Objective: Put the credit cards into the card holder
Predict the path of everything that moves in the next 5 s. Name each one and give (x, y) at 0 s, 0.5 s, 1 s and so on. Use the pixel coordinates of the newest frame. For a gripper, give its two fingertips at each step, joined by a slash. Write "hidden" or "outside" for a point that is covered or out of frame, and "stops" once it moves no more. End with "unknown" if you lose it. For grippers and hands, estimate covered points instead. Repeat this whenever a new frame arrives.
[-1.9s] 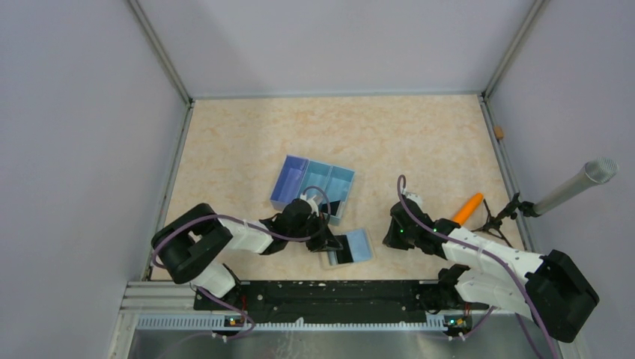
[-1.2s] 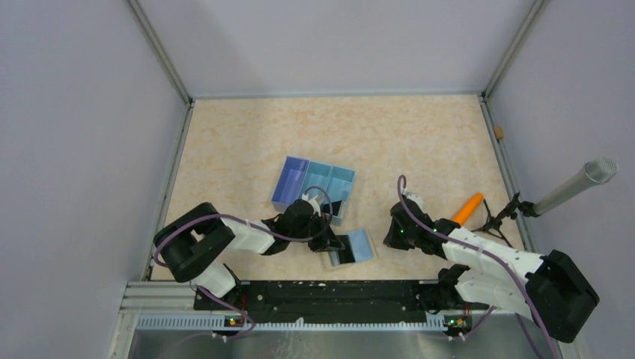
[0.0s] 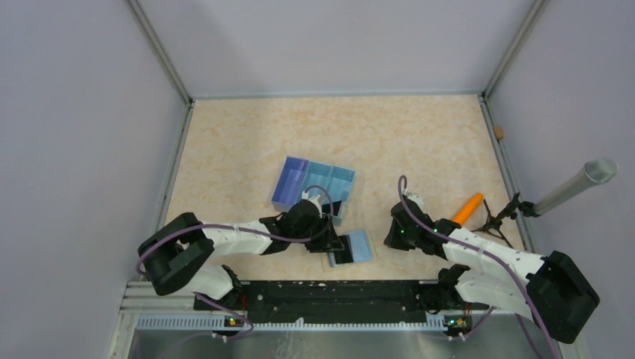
robot's left gripper: (335, 249)/(343, 247) (339, 253)/(343, 252) (343, 252)/(343, 252) (343, 249)/(343, 249) (346, 245)/(346, 245) (345, 245)/(350, 243) (336, 247)/(348, 245) (339, 249)/(351, 247) stops
robot's right gripper: (387, 241)/(387, 241) (387, 241)/(387, 241) (386, 241)/(386, 241) (385, 241)/(385, 241) (384, 242)/(384, 242) (385, 242)/(385, 242) (381, 233)/(392, 235) (376, 247)/(384, 247) (373, 250)/(378, 250) stops

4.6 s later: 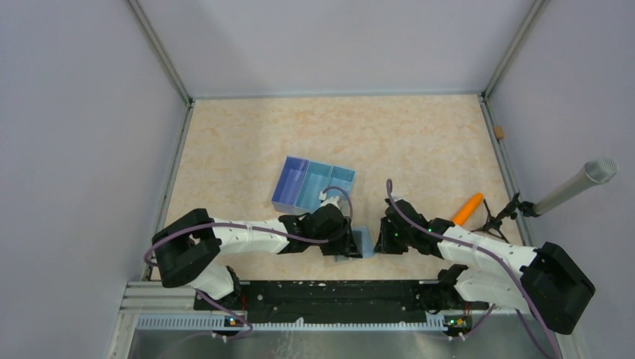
blue three-compartment tray: (314, 188) (314, 188) (314, 188) (314, 188) (313, 187) (313, 185) (313, 180) (317, 166) stops
black credit card: hidden (332, 207) hidden hidden (333, 206) (333, 203) (333, 200) hidden (340, 172) stops
robot's left gripper: (347, 252)/(358, 251) (338, 250)/(350, 249) (336, 248)/(353, 252) (331, 246)/(352, 255) (325, 246)/(348, 256) (326, 228)/(347, 232) (327, 211)/(348, 214) (339, 186)/(358, 190) (356, 202)/(374, 212) (339, 232)/(357, 248) (332, 236)/(348, 252)
robot's right gripper: (375, 250)/(377, 250) (374, 250)/(376, 250) (374, 250)/(376, 250) (373, 250)/(375, 250) (371, 249)/(379, 249) (365, 233)/(378, 234) (364, 231)/(377, 232) (366, 230)/(379, 232) (371, 232)/(385, 233) (381, 239)/(395, 240) (381, 236)/(388, 237)

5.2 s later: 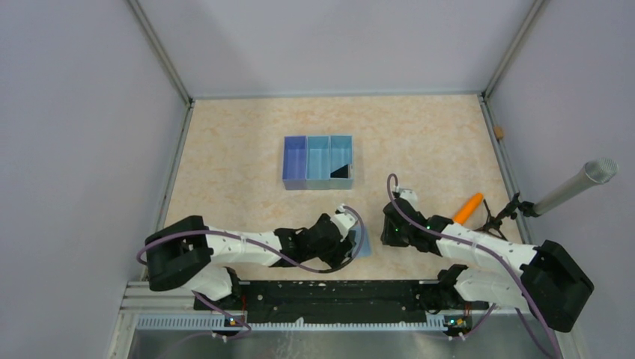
robot's left gripper: (329, 239)/(345, 256) (328, 238)/(345, 256) (326, 235)/(345, 251) (326, 234)/(346, 248) (325, 234)/(346, 248) (324, 233)/(345, 247) (324, 231)/(346, 244) (323, 230)/(346, 243) (326, 230)/(349, 243) stops
robot's right gripper: (383, 237)/(388, 238) (381, 236)/(386, 236) (381, 235)/(384, 236) (378, 231)/(385, 232) (379, 223)/(385, 224) (379, 220)/(379, 220) stops

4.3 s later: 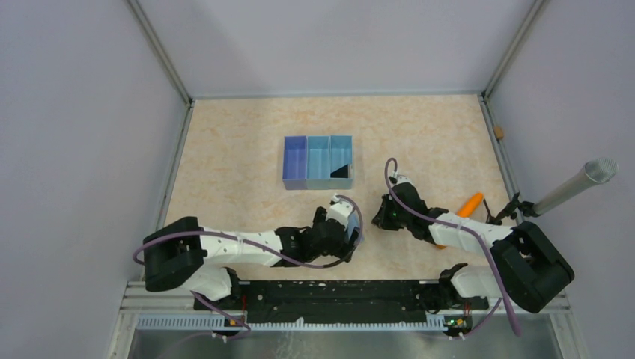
robot's left gripper: (332, 231)/(355, 244) (327, 238)/(351, 241) (330, 242)/(354, 240) (337, 239)/(360, 237) (339, 233)/(362, 231) (331, 225)/(354, 221) (336, 223)/(359, 221) (307, 224)/(332, 222) (301, 238)/(318, 236) stops
robot's right gripper: (374, 222)/(375, 222) (374, 222)/(374, 222) (374, 221)/(374, 221) (373, 221)/(373, 221) (371, 221)/(371, 221) (371, 221)/(371, 221) (368, 220)/(374, 221) (370, 230)/(376, 230) (356, 238)/(360, 238) (355, 238)/(357, 237) (351, 234)/(353, 234)

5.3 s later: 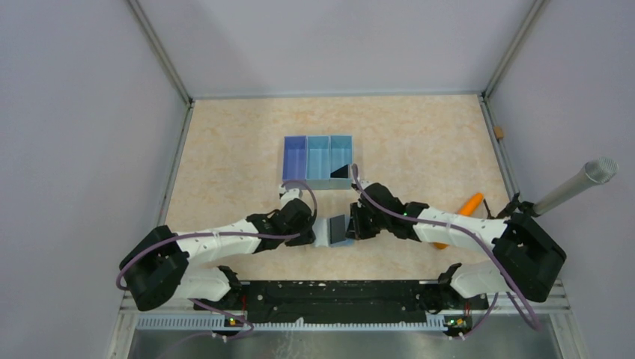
black credit card: (338, 229) (335, 229) (331, 228) (327, 229) (323, 231) stops
robot's left gripper: (304, 238)/(314, 237) (307, 237)/(315, 236) (308, 237)/(316, 236) (307, 238)/(315, 237) (288, 237)/(309, 232) (269, 207)/(294, 201) (252, 193)/(280, 192) stops
robot's right gripper: (345, 236)/(346, 235) (335, 237)/(337, 237) (327, 236)/(335, 233) (323, 231)/(331, 228) (321, 216)/(334, 211) (340, 159)/(358, 157) (342, 173)/(360, 170) (347, 172)/(362, 169) (354, 169)/(364, 167) (346, 172)/(363, 169) (349, 172)/(365, 170)

